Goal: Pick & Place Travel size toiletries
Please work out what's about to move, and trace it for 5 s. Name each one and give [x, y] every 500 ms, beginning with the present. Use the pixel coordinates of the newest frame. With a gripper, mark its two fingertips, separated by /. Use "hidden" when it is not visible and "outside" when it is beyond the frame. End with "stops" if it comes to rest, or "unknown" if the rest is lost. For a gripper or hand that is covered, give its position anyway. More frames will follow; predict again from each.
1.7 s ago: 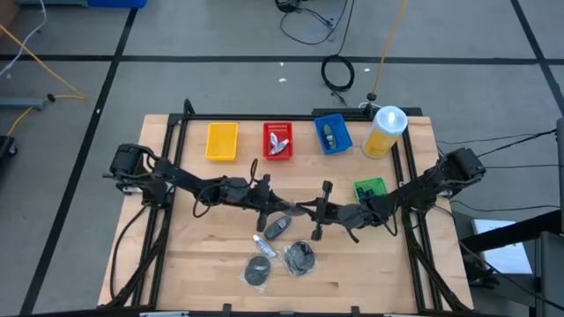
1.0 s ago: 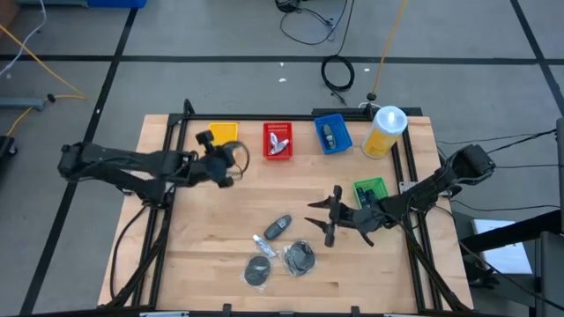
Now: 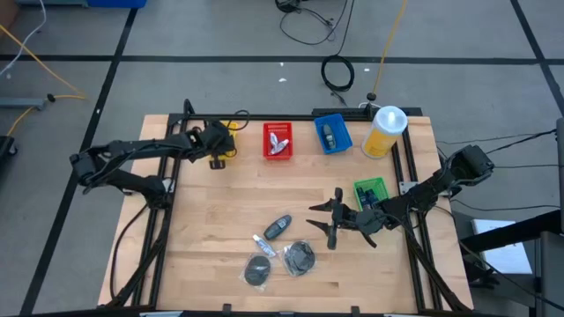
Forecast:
black round pad in plastic wrap: [222, 142] [220, 141] [219, 140] [213, 137] [211, 134] [215, 133] [217, 134] [219, 135] [221, 136] hidden [222, 135]
yellow plastic basket: [221, 141] [220, 140] [220, 140] [213, 136] [210, 133] [214, 131] [216, 132] stops
robot's left gripper: [224, 138]/[225, 143] [214, 126]/[219, 143] [227, 142]/[230, 147] [213, 137]/[214, 138] [214, 133]/[214, 134] [227, 136]/[227, 137] [223, 131]/[223, 131] [236, 125]/[236, 125] [246, 128]/[246, 128] [260, 157]/[260, 157] [281, 222]/[281, 224]
robot's right gripper: [307, 219]/[309, 208] [307, 219]/[309, 208] [307, 218]/[309, 207] [307, 219]/[309, 208] [307, 219]/[309, 209] [307, 219]/[309, 209] [307, 219]/[309, 209] [307, 219]/[309, 208] [307, 219]/[310, 209] [311, 233]/[311, 221] [322, 239]/[323, 223]

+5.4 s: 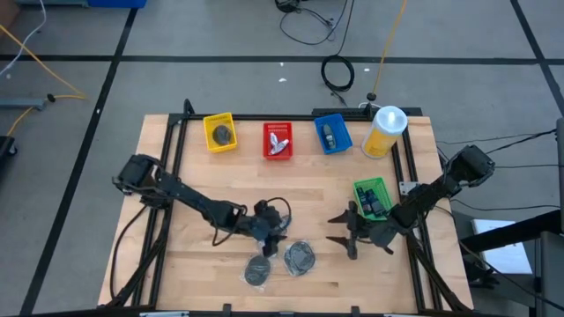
small dark gray bottle: [278, 227] [279, 227] [294, 224] [297, 221] [299, 218] [303, 212] [314, 184] [327, 143] [333, 134] stops
robot's left gripper: [283, 223]/[287, 238] [275, 223]/[279, 235] [290, 220]/[291, 230] [296, 208]/[298, 218] [297, 208]/[298, 219] [300, 201]/[300, 217] [273, 180]/[281, 198] [266, 179]/[276, 194] [267, 179]/[277, 193] [268, 181]/[277, 195] [270, 188]/[277, 202]
robot's right gripper: [326, 238]/[327, 223] [323, 231]/[325, 217] [314, 225]/[314, 209] [300, 221]/[299, 204] [297, 219]/[296, 208] [301, 219]/[302, 208] [306, 194]/[310, 185] [329, 137]/[337, 132] [332, 132]/[341, 130] [331, 133]/[342, 131] [307, 154]/[316, 145]

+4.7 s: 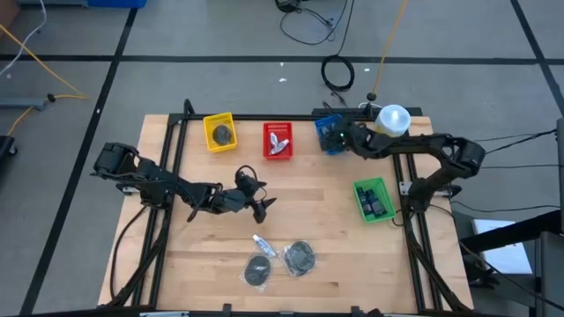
black round pad in plastic wrap: [301, 256] [301, 256] [301, 256] [302, 248] [304, 235] [303, 231] [304, 230] [300, 226] [298, 222] [296, 221] [292, 222]
robot's left gripper: [268, 184]/[277, 198] [271, 198]/[275, 213] [271, 222]/[274, 237] [277, 229]/[278, 242] [286, 207]/[288, 216] [286, 209]/[289, 222] [287, 213]/[289, 222] [290, 208]/[292, 216] [294, 211]/[295, 223] [294, 220]/[295, 221] [292, 222]/[292, 223]
robot's right gripper: [326, 131]/[338, 128] [301, 189]/[306, 177] [301, 246]/[299, 234] [299, 245]/[298, 242] [297, 219]/[297, 219] [303, 226]/[305, 217] [306, 224]/[306, 222] [301, 217]/[301, 217] [298, 211]/[298, 210] [298, 210]/[298, 210] [300, 216]/[302, 207]

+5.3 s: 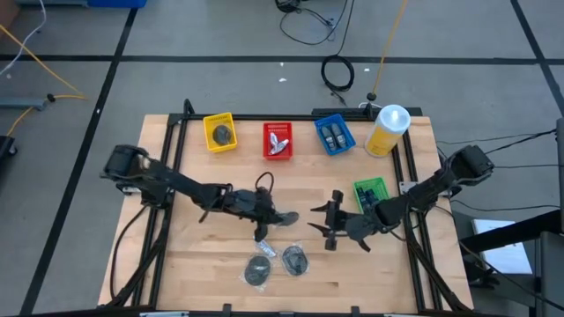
black round pad in plastic wrap: [285, 218] [246, 189] [228, 164] [226, 152] [225, 140] [223, 136] stops
robot's left gripper: [283, 218]/[283, 220] [245, 191]/[246, 193] [225, 160]/[226, 161] [218, 135]/[220, 137] [214, 130]/[216, 132] [220, 133]/[226, 140] [215, 128]/[223, 133] [223, 131]/[224, 132] [228, 132]/[229, 133] [252, 163]/[253, 165] [270, 212]/[270, 213]
robot's right gripper: [308, 222]/[310, 210] [315, 225]/[316, 215] [315, 228]/[316, 217] [313, 222]/[315, 212] [313, 222]/[315, 212] [313, 222]/[315, 212] [313, 221]/[314, 211] [312, 219]/[314, 210] [312, 219]/[314, 210] [312, 224]/[313, 215] [313, 247]/[311, 236]

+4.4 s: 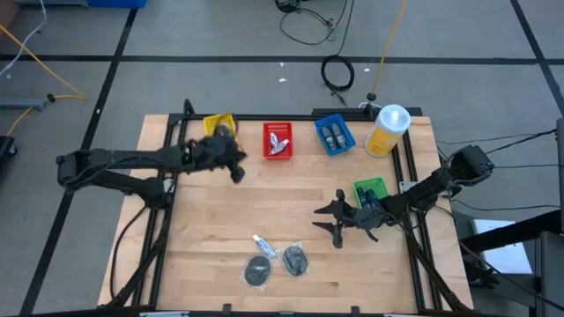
black round pad in plastic wrap: [295, 260] [295, 260] [295, 260] [295, 260] [295, 259] [295, 257] [295, 248] [292, 233] [292, 227] [290, 221] [287, 217]
robot's left gripper: [246, 153]/[247, 154] [267, 204]/[267, 206] [278, 227]/[278, 229] [284, 233]/[284, 235] [284, 230]/[283, 237] [284, 227]/[283, 237] [286, 216]/[287, 223] [282, 205]/[286, 217] [283, 207]/[286, 215] [284, 208]/[286, 219] [285, 213]/[285, 220]
robot's right gripper: [312, 222]/[313, 212] [313, 241]/[312, 230] [311, 257]/[307, 241] [300, 256]/[297, 239] [294, 260]/[291, 245] [293, 252]/[292, 245] [294, 234]/[294, 234] [291, 219]/[291, 219] [291, 215]/[291, 215] [290, 208]/[290, 208] [289, 207]/[289, 207]

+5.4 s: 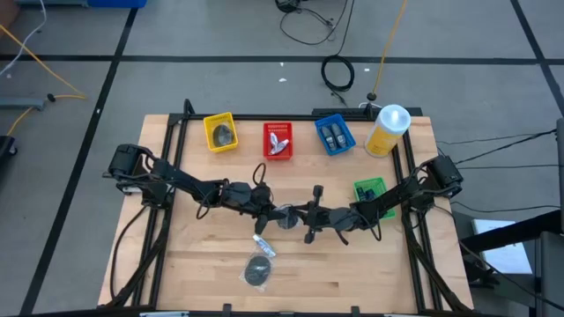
black round pad in plastic wrap: [286, 217] [284, 217] [277, 207] [254, 188] [232, 155] [222, 133] stops
robot's left gripper: [285, 216]/[285, 217] [283, 215]/[283, 218] [283, 207]/[283, 209] [255, 189]/[255, 191] [223, 143]/[223, 144] [223, 127]/[223, 128] [223, 128]/[224, 132] [215, 132]/[219, 145] [221, 121]/[224, 125] [226, 129]/[226, 129] [225, 135]/[225, 136]
robot's right gripper: [288, 207]/[289, 206] [292, 216]/[293, 210] [309, 240]/[309, 231] [310, 237]/[311, 228] [310, 236]/[311, 228] [310, 236]/[311, 228] [310, 236]/[311, 228] [310, 236]/[310, 228] [308, 232]/[309, 224] stops

